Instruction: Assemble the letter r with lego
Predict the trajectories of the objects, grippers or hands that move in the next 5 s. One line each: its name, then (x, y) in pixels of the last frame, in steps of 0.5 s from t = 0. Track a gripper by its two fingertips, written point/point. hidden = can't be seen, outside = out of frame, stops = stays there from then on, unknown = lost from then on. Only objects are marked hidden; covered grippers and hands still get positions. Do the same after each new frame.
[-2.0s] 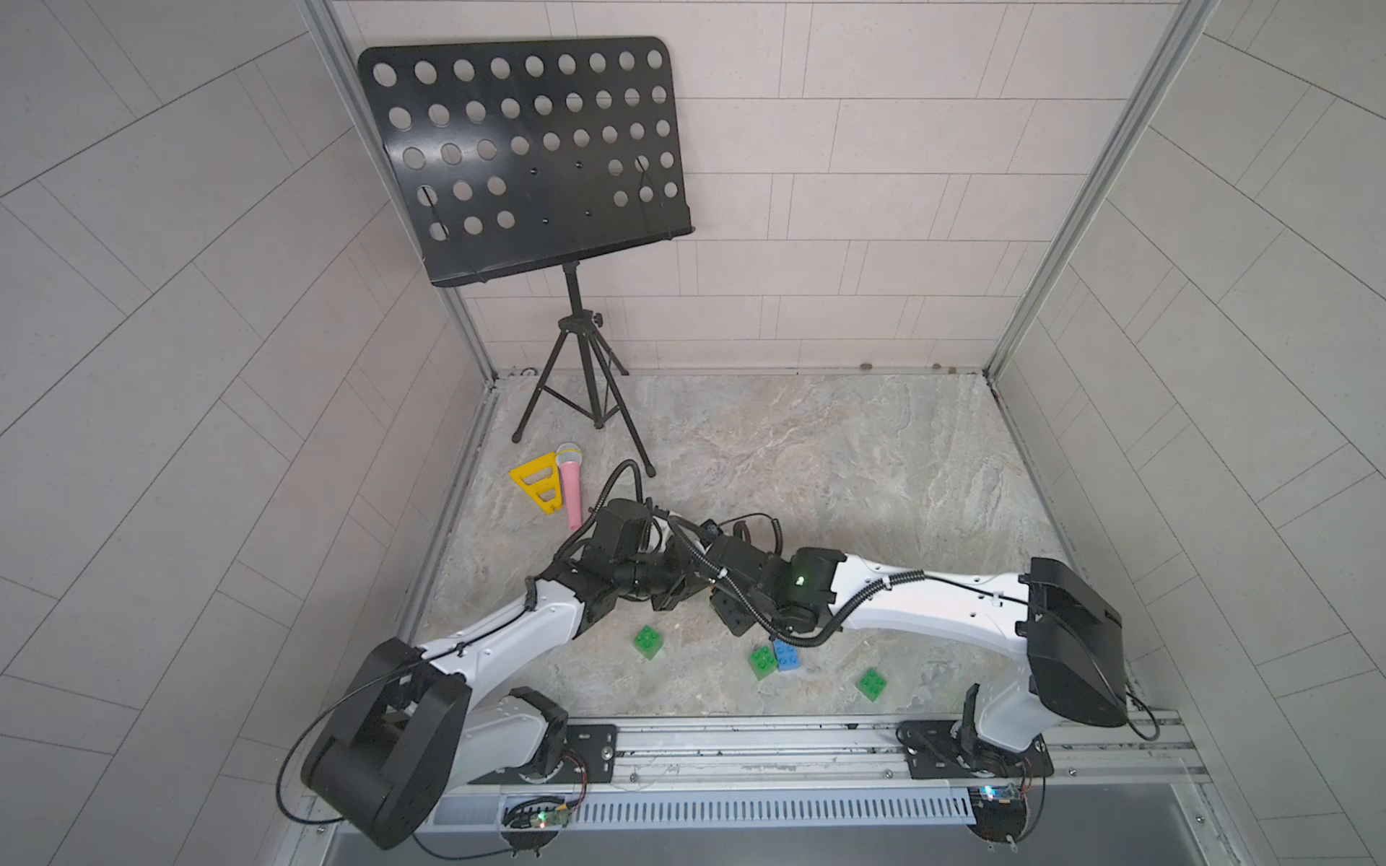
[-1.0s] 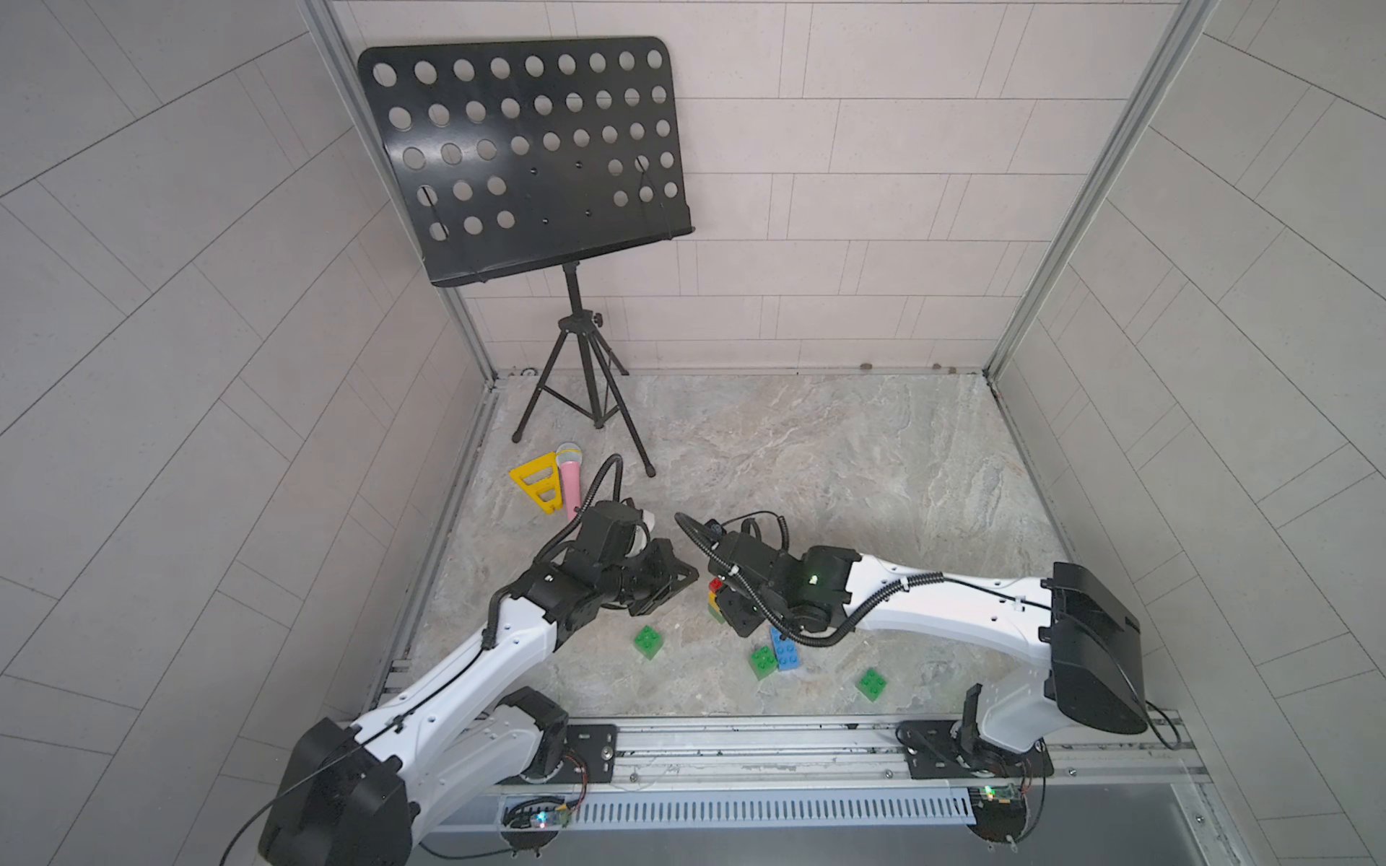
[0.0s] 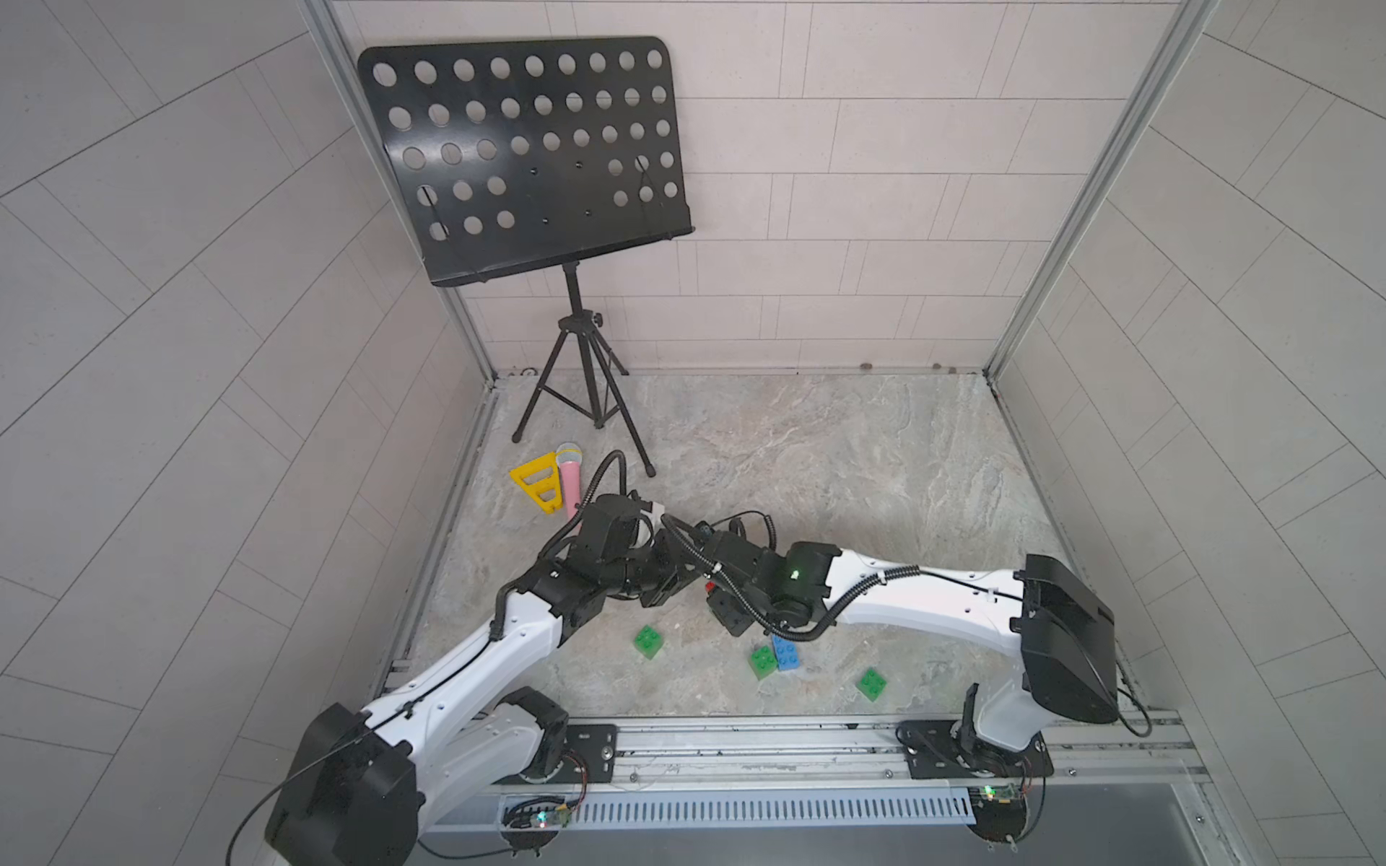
left gripper: (702, 574)/(697, 563) (706, 574)/(702, 563) (707, 576)/(703, 565) (709, 580)/(705, 569) (713, 587)/(709, 577) (716, 589)/(712, 578) stops

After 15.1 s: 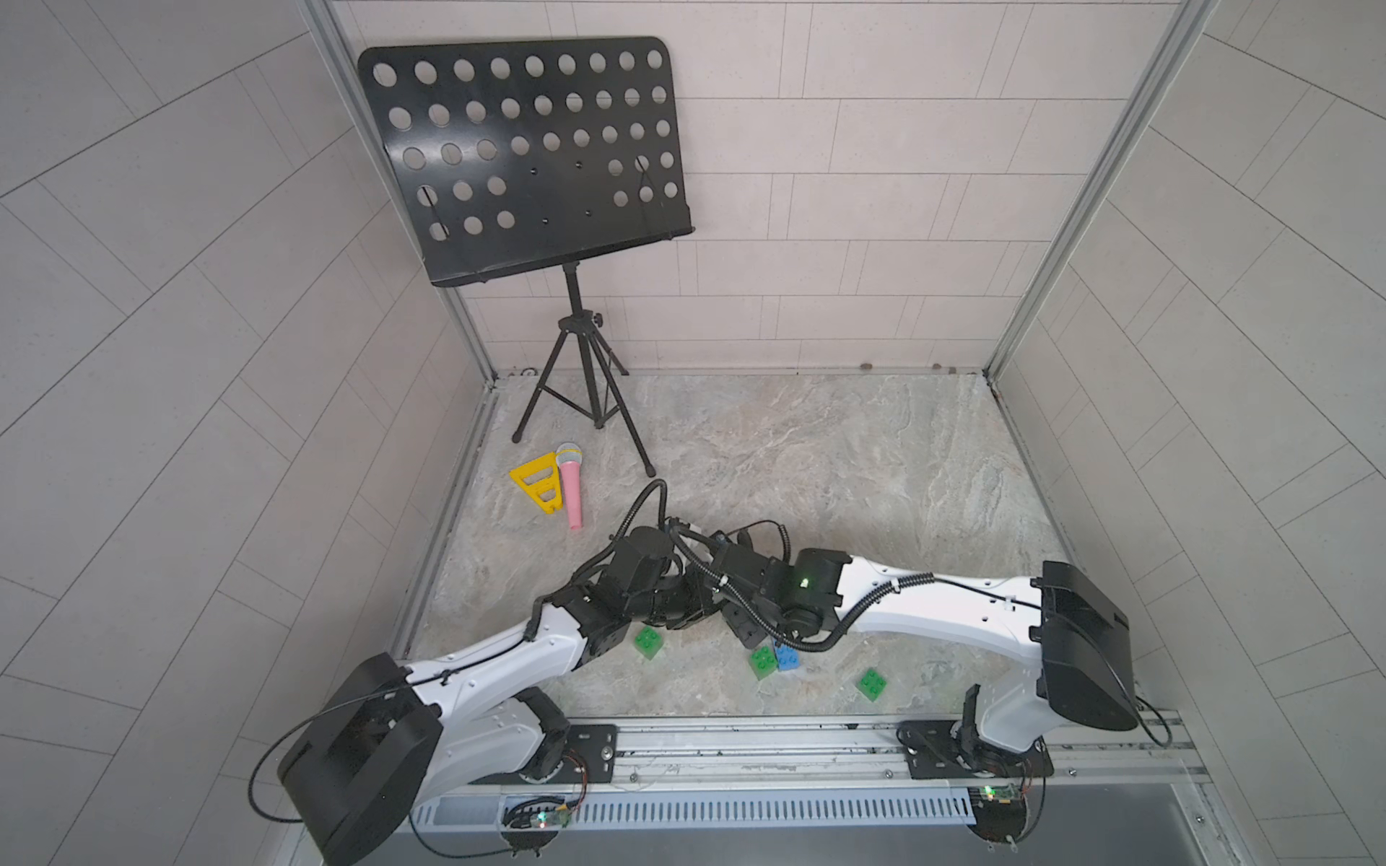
left gripper: (725, 604)/(721, 585) (725, 604)/(721, 583) (727, 602)/(723, 582) (730, 597)/(726, 579) (735, 589)/(727, 572) (721, 587)/(718, 568) (699, 588)/(705, 566) (666, 598)/(677, 571) (647, 613)/(658, 583) stops
right gripper: (743, 637)/(725, 608) (746, 632)/(729, 603) (749, 627)/(731, 599) (752, 623)/(735, 595) (757, 620)/(739, 590) (757, 619)/(739, 588) (755, 618)/(736, 586) (751, 613)/(732, 581) stops

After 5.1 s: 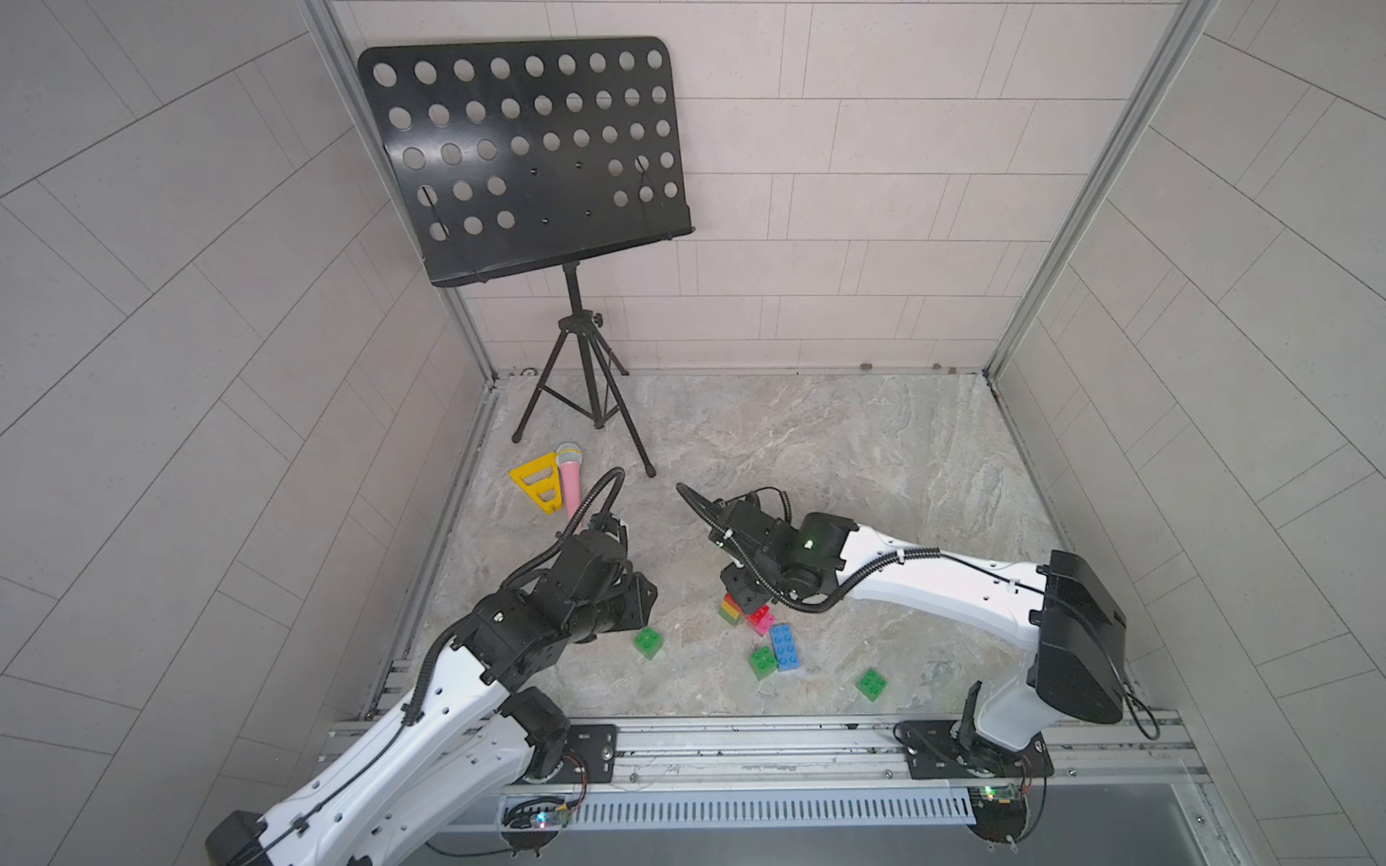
multicolored lego assembly: (747, 613) (765, 624) (762, 621) (761, 605) (761, 588) (744, 567) (723, 552) stops
left gripper: (645, 621)/(658, 589) (645, 621)/(658, 589) (650, 619)/(663, 589) (649, 622)/(662, 591) (648, 624)/(661, 594) (648, 626)/(660, 595) (647, 624)/(657, 593) (642, 625)/(651, 595) (637, 634)/(646, 609) (637, 642)/(649, 624) (637, 649)/(656, 634)
right gripper: (745, 608)/(723, 576) (756, 619)/(734, 589) (771, 647)/(749, 621) (767, 620)/(748, 600) (763, 592)/(748, 578) (753, 557)/(735, 549) (763, 539)/(739, 531) (775, 598)/(756, 585) (764, 667)/(746, 647) (758, 677)/(741, 656) (751, 684)/(734, 663)

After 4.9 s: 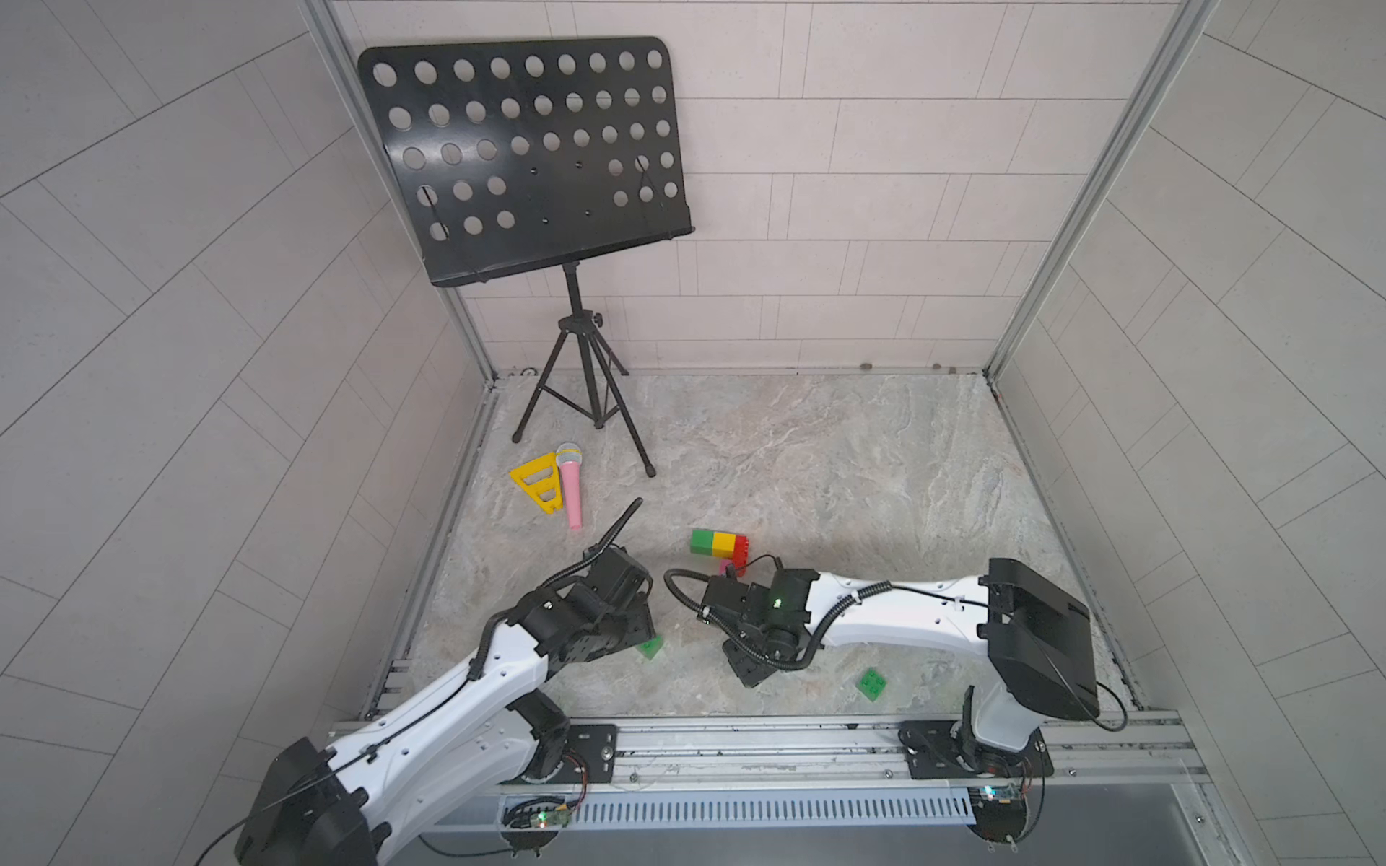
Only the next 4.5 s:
small green lego brick: (648, 641) (652, 648) (660, 650) (675, 646) (689, 640) (700, 634) (700, 634) (700, 634) (700, 634) hidden
left gripper: (637, 647)/(654, 632) (639, 654)/(662, 639) (647, 656)/(673, 641) (662, 652)/(687, 635) (676, 644)/(701, 626) (678, 631)/(706, 615) (647, 627)/(674, 613) (613, 625)/(623, 601) (577, 624)/(560, 582) (547, 646)/(539, 588)
right gripper: (751, 684)/(734, 662) (751, 685)/(734, 664) (759, 682)/(742, 660) (779, 673)/(761, 649) (795, 662)/(777, 638) (800, 648)/(781, 622) (782, 618)/(754, 592) (761, 613)/(728, 593) (737, 625)/(704, 615) (725, 642)/(689, 638)

